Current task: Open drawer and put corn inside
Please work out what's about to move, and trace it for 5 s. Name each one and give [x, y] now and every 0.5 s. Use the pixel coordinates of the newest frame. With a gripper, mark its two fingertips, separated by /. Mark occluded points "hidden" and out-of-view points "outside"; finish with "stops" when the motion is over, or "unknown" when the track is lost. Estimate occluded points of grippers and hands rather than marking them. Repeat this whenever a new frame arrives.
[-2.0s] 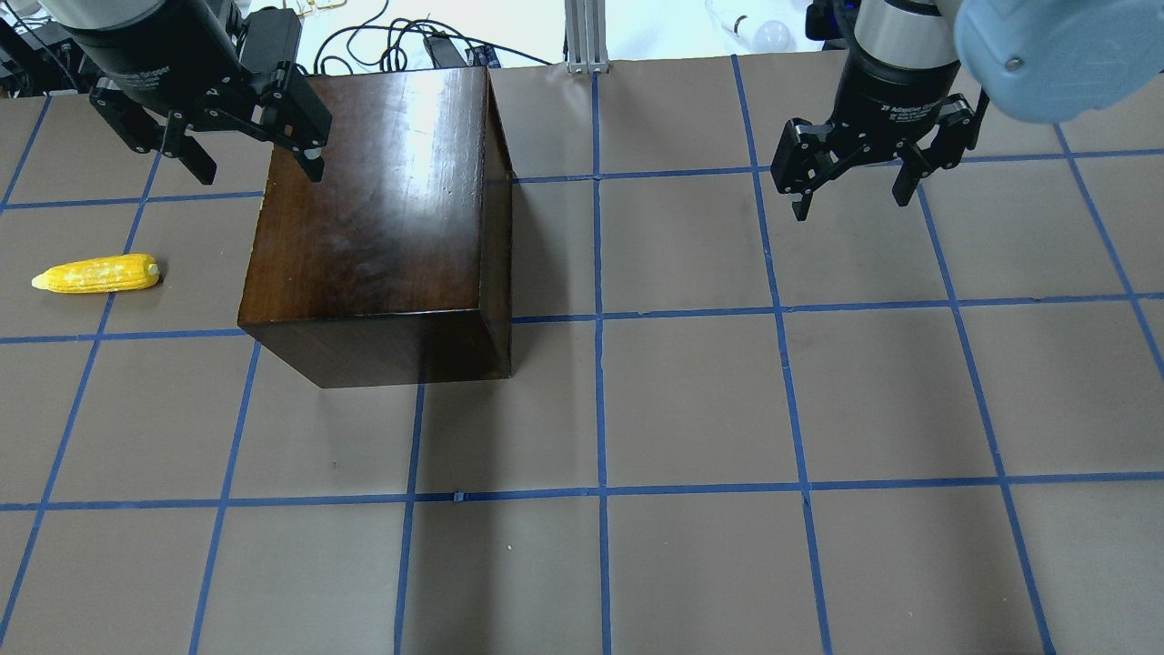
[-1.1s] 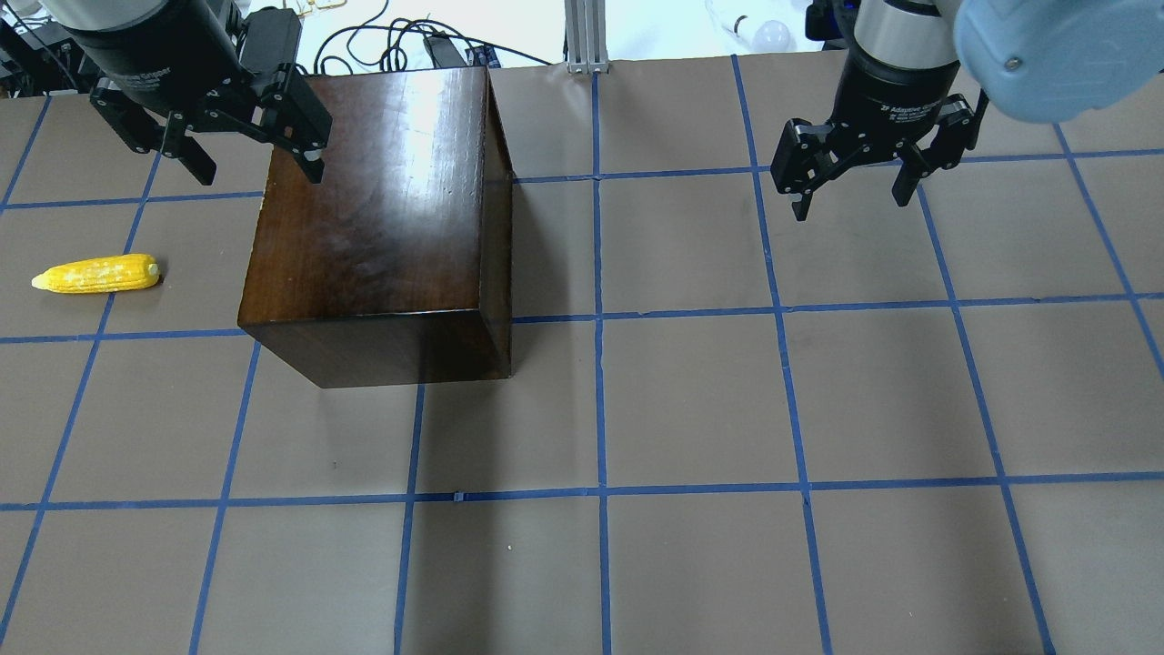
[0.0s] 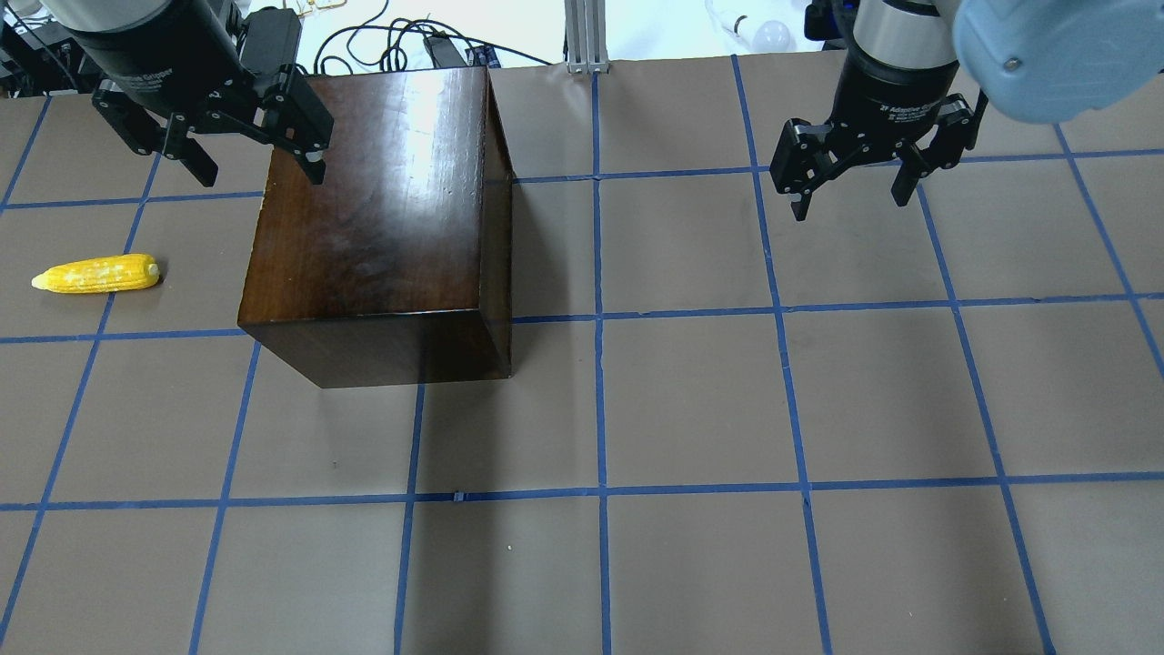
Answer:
robot's left gripper: [219, 178]/[317, 175] [202, 175]/[297, 168] [184, 173]/[266, 157] [153, 189]/[220, 178] [177, 196]/[232, 183] [203, 212]/[253, 200] [216, 223]/[265, 210] [224, 230]/[271, 216] [230, 239]/[277, 224] [235, 243]/[281, 229] [237, 246]/[283, 231]

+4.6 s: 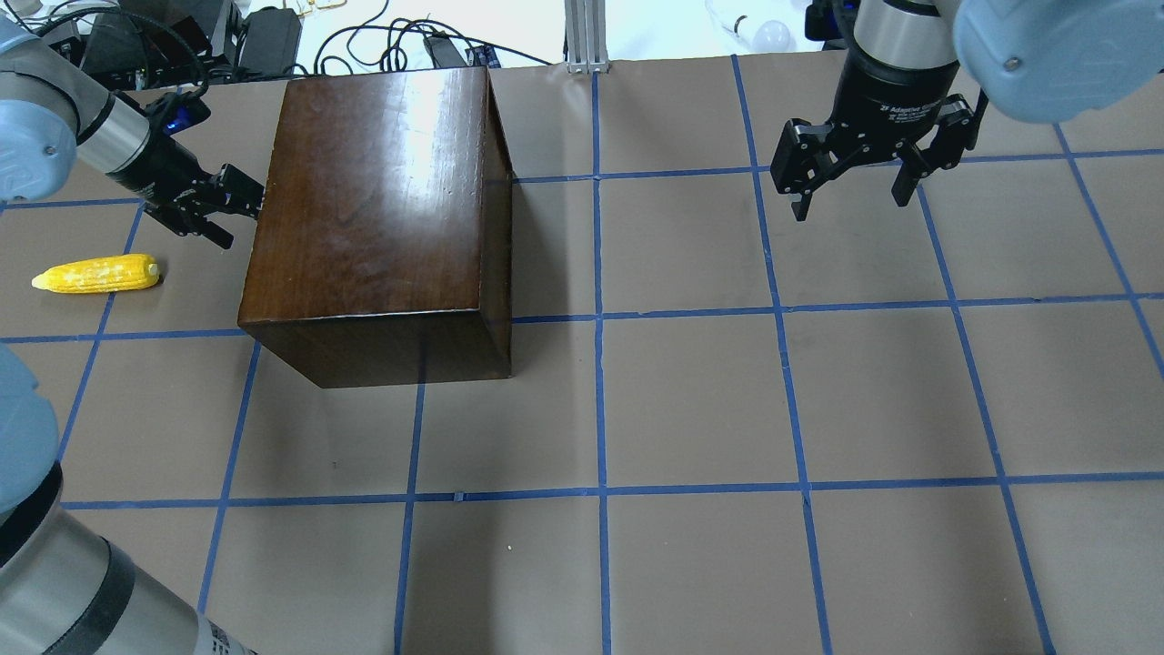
wooden drawer: hidden hidden [356, 222] [345, 223] [334, 223] [313, 225] [282, 228] [271, 229] stops
robot's left gripper: [235, 244]/[282, 229] [236, 246]/[282, 231] [230, 241]/[278, 226] [220, 241]/[268, 226] [203, 244]/[252, 228] [182, 248]/[231, 229] [152, 255]/[201, 234] [141, 256]/[189, 235] [139, 256]/[187, 236] stops

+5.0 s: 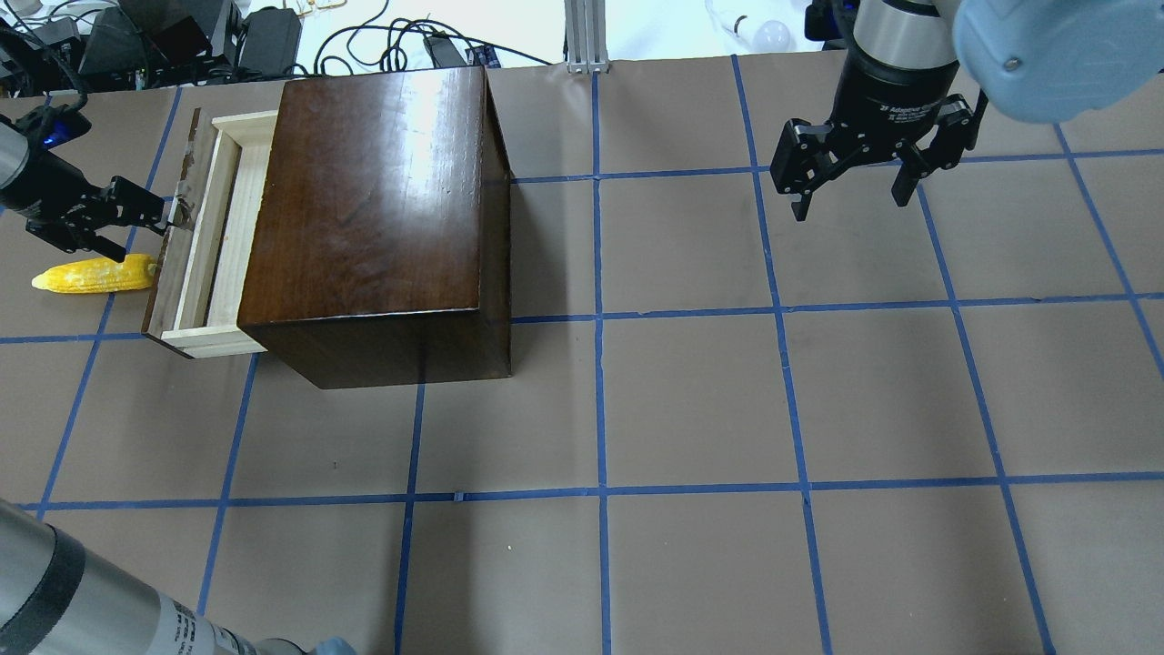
yellow corn cob: [100, 275] [100, 275] [100, 275] [100, 275] [100, 275] [100, 275] [100, 275] [100, 275] [96, 272] [79, 259] [53, 234]
robot's left gripper: [130, 258]/[180, 239] [101, 234]/[155, 217] [46, 234]/[95, 246] [47, 239]/[75, 274] [72, 227]/[80, 276] [93, 234]/[91, 284] [107, 248]/[103, 297] [118, 252]/[114, 300] [128, 263]/[126, 287] [112, 256]/[112, 272] [81, 227]/[86, 242]

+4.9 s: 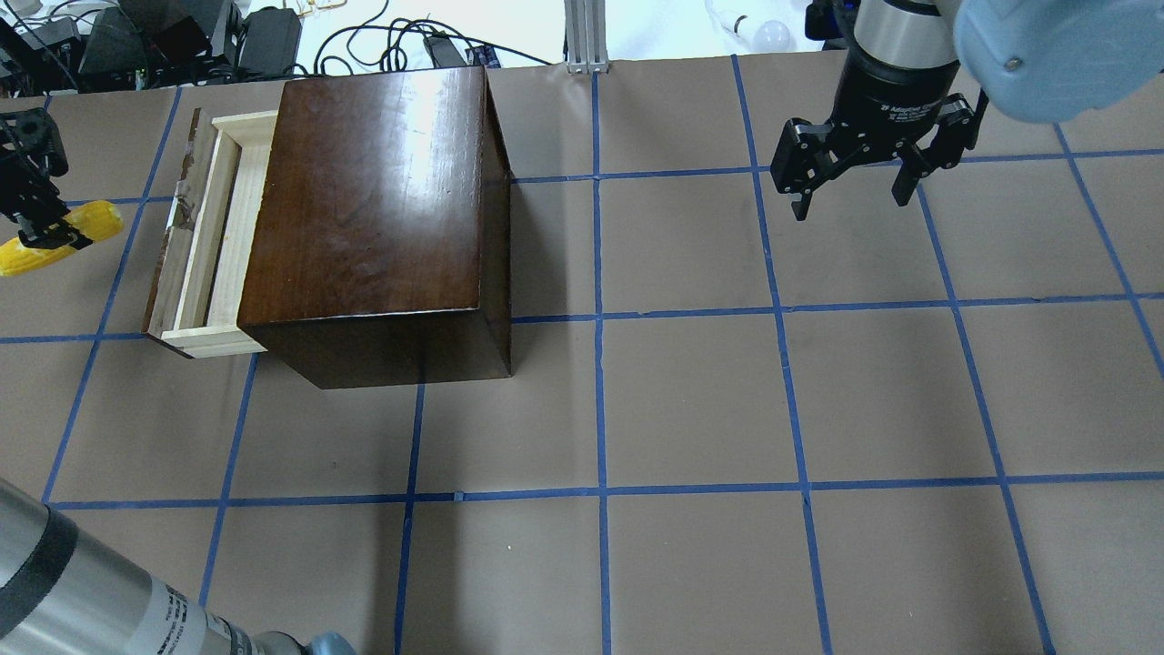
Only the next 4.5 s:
yellow corn cob: [55, 240] [59, 210] [108, 190] [157, 186] [194, 194] [222, 202] [232, 210] stops
robot's left gripper: [87, 234]/[91, 249] [82, 194]/[94, 207] [122, 167]/[140, 175] [173, 161]/[194, 163] [209, 168]/[230, 166] [224, 184]/[246, 182] [193, 182]/[252, 174] [179, 159]/[250, 152] [223, 145]/[304, 139] [244, 182]/[339, 178]

